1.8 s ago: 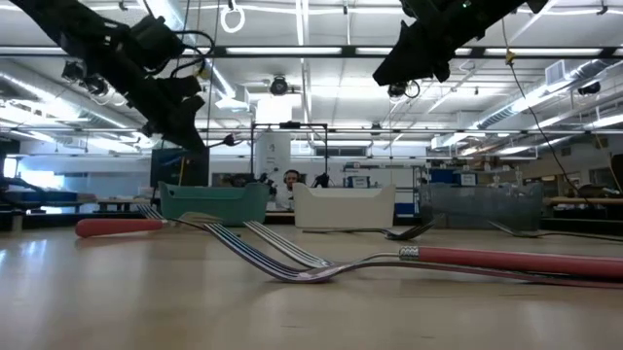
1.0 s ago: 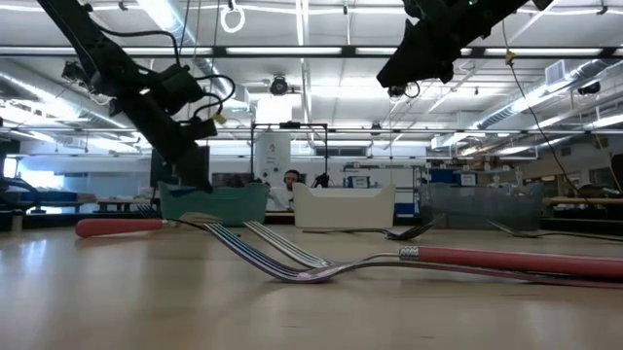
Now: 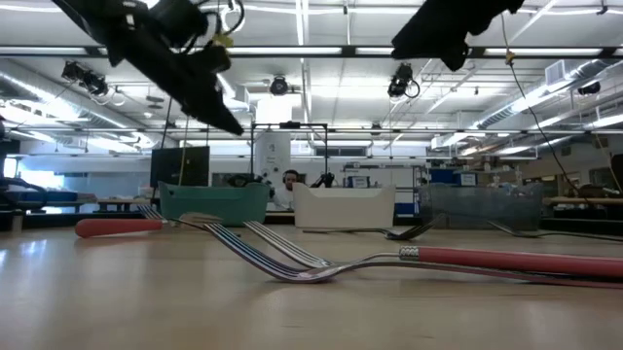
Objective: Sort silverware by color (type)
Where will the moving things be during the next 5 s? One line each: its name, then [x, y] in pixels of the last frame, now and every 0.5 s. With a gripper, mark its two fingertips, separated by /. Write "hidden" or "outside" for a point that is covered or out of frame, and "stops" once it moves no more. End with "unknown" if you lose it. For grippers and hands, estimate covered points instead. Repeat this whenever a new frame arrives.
red-handled fork: [435, 255] [435, 255] [435, 255] [435, 255] [435, 255] [435, 255] [438, 255] [417, 254] [386, 242] stops
robot's left gripper: [242, 131]/[244, 131] [238, 97]/[234, 92] [228, 89]/[222, 81] [227, 90]/[223, 80] [227, 91]/[224, 80] [227, 92]/[224, 81] [226, 92]/[223, 82] [215, 106]/[212, 96] [207, 114]/[203, 106] stops
robot's right gripper: [395, 44]/[395, 55] [373, 34]/[368, 51] [380, 111]/[375, 130] [440, 176]/[420, 193] [424, 217]/[408, 226] [427, 226]/[411, 232] [426, 263]/[411, 263] [403, 264]/[400, 266] [372, 185]/[372, 185] [415, 186]/[409, 193] [442, 241]/[427, 246]

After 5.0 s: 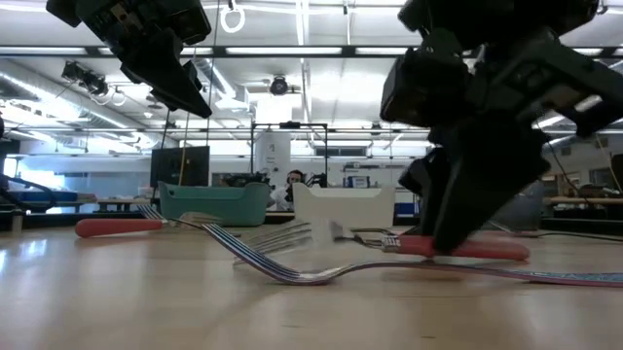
red-handled fork: [384, 244] [366, 245] [374, 242] [341, 141] [352, 168] [358, 184] hidden hidden hidden hidden hidden
robot's left gripper: [209, 113]/[203, 106] [209, 113]/[203, 106] [209, 113]/[204, 106] [213, 115]/[209, 109] [217, 114]/[214, 108] [218, 112]/[216, 106] [221, 110]/[218, 104] [220, 111]/[216, 106] [192, 152]/[188, 153] [191, 203]/[183, 207] [195, 232]/[185, 238]
robot's right gripper: [442, 241]/[427, 246] [433, 254]/[419, 258] [412, 247]/[408, 248] [351, 146]/[351, 146] [356, 168]/[357, 168] [346, 169]/[348, 168] [359, 120]/[360, 121] [416, 122]/[419, 125] [419, 126]/[421, 128] [421, 134]/[422, 136] [419, 134]/[420, 135]

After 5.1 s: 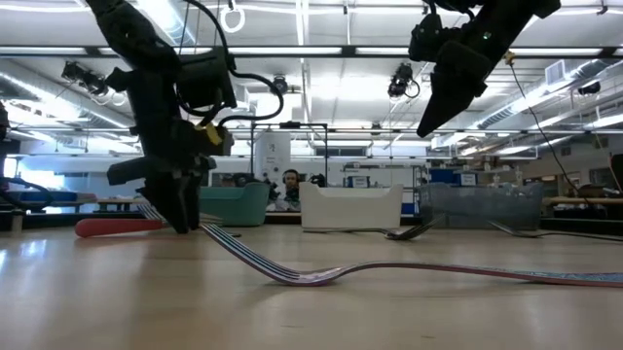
silver fork: [189, 223] [186, 218] [206, 193] [270, 139] [308, 100] [319, 80] [322, 72] [322, 71] [322, 71] [320, 75] [342, 88]
robot's left gripper: [195, 234]/[186, 239] [194, 232]/[193, 233] [220, 200]/[219, 200] [295, 136]/[295, 136] [328, 87]/[329, 87] [335, 71]/[335, 71] [336, 66]/[336, 66] [332, 68]/[333, 68] [333, 67]/[333, 67] [329, 72]/[330, 72] [324, 78]/[325, 78]
robot's right gripper: [419, 134]/[420, 135] [420, 134]/[420, 135] [407, 120]/[409, 124] [418, 88]/[421, 95] [376, 69]/[381, 76] [351, 74]/[358, 78] [341, 39]/[348, 45] [345, 43]/[353, 48] [340, 51]/[348, 56] [336, 58]/[341, 61] [334, 64]/[335, 64]

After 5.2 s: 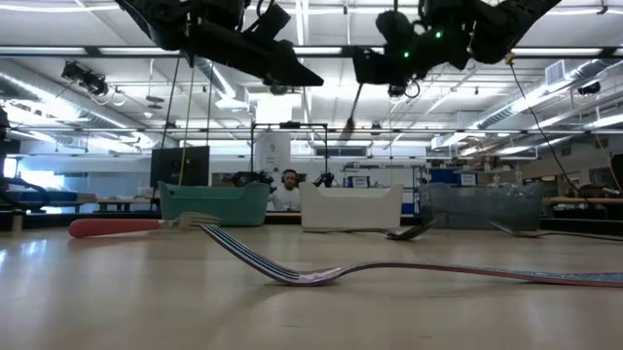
silver fork: [357, 95] [409, 121] [454, 147] [493, 174] [479, 187] [470, 194] stops
translucent gray bin: [481, 206] [481, 206] [485, 206] [492, 206] stops
robot's left gripper: [320, 81]/[322, 81] [307, 99]/[310, 99] [307, 110]/[311, 108] [298, 127]/[301, 126] [297, 128]/[300, 127] [296, 130]/[299, 129] [296, 130]/[299, 129] [297, 130]/[299, 129] [297, 129]/[299, 129] [297, 129]/[299, 129] [309, 130]/[310, 128]
robot's right gripper: [357, 74]/[358, 74] [400, 92]/[401, 92] [442, 140]/[443, 140] [474, 157]/[474, 157] [476, 161]/[478, 159] [480, 158]/[483, 155] [424, 141]/[429, 142] [412, 178]/[417, 178] [435, 182]/[440, 180] [449, 180]/[454, 178] [434, 142]/[439, 142]

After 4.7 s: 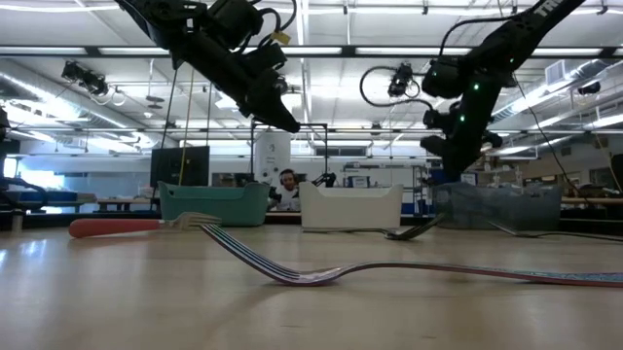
silver fork: [470, 194] [470, 194] [470, 194] [470, 194] [470, 194] [470, 196] [472, 191] [486, 181] [497, 190] [499, 203] [500, 212]
robot's left gripper: [297, 129]/[299, 129] [317, 135]/[319, 134] [318, 135]/[320, 133] [318, 135]/[319, 134] [318, 135]/[319, 134] [318, 135]/[319, 134] [317, 135]/[319, 134] [317, 135]/[319, 134] [317, 135]/[319, 134] [317, 135]/[319, 134] [318, 142]/[320, 141]
robot's right gripper: [445, 178]/[450, 177] [435, 123]/[440, 124] [430, 152]/[435, 152] [439, 174]/[444, 175] [441, 179]/[446, 179] [440, 186]/[445, 186] [445, 187]/[446, 187] [458, 166]/[459, 166] [466, 190]/[467, 189] [465, 185]/[468, 183] [454, 146]/[459, 146]

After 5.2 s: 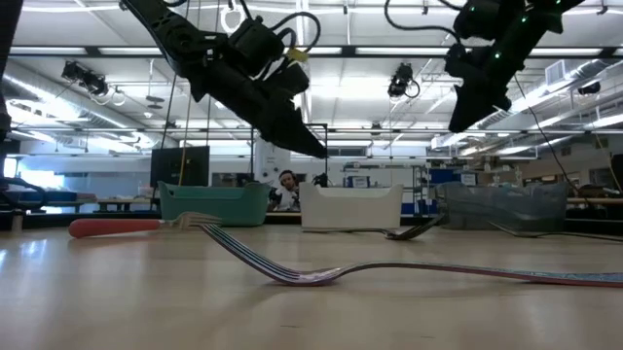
silver fork: [372, 230] [372, 230] [372, 230] [372, 230] [370, 230] [369, 230] [366, 230] [364, 230] [365, 230] [366, 230] [358, 229]
robot's left gripper: [325, 155]/[326, 154] [342, 152]/[341, 151] [352, 190]/[352, 190] [355, 219]/[355, 220] [352, 228]/[353, 230] [352, 238]/[352, 239] [351, 239]/[351, 239] [348, 241]/[348, 242] [360, 250]/[364, 249] [363, 248]/[363, 248] [358, 201]/[358, 201]

